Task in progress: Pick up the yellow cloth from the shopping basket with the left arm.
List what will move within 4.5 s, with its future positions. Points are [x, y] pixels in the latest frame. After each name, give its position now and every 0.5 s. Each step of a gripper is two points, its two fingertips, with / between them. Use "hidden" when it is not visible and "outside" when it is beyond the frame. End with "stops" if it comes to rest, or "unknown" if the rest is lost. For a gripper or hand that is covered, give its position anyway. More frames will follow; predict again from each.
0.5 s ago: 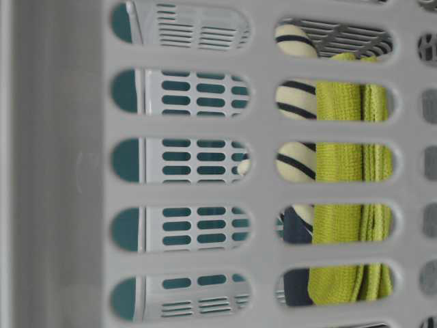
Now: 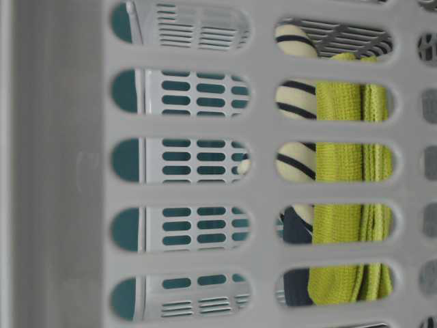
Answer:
yellow cloth: [350, 181] [350, 181] [350, 181] [352, 181] [357, 181] [343, 185] [280, 198] hidden hidden hidden
black robot gripper: outside outside outside [291, 203]/[281, 200] [341, 198]/[327, 197] [350, 195]/[340, 195] [283, 195]/[275, 195] outside outside outside

